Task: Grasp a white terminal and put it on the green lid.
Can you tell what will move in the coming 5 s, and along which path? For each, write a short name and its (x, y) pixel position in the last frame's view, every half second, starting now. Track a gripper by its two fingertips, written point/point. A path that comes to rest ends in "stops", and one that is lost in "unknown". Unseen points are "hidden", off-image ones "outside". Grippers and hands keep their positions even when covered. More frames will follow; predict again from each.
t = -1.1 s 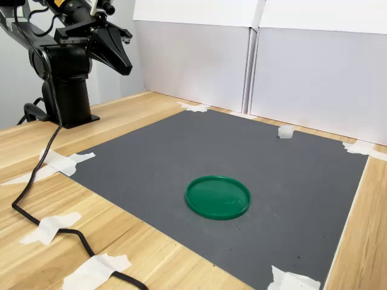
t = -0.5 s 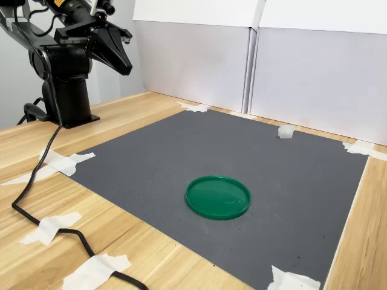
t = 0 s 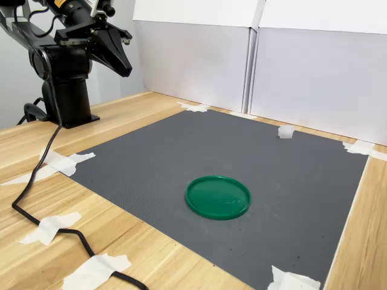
black robot gripper: (126, 75)/(129, 73) (151, 63)/(154, 61) (192, 37)/(193, 35) (218, 45)/(217, 43) (245, 47)/(233, 47) (262, 70)/(250, 67) (279, 93)/(266, 87) (290, 114)/(277, 106) (291, 127)/(278, 117) (293, 135)/(281, 125) (291, 136)/(283, 129)

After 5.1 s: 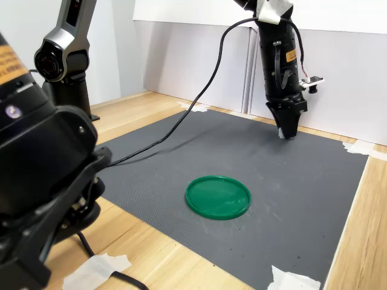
white plastic terminal: (286, 132) (280, 121) (269, 108) (229, 133) (213, 166) (212, 182) (210, 187) stops
black robot gripper: (290, 136)/(283, 130) (284, 125)/(277, 119) (274, 112)/(265, 106) (235, 139)/(227, 131) (218, 172)/(211, 162) (217, 189)/(210, 179) (218, 193)/(208, 179) (222, 140)/(212, 128) (202, 84)/(197, 78) (163, 70)/(163, 65) (140, 79)/(142, 75)

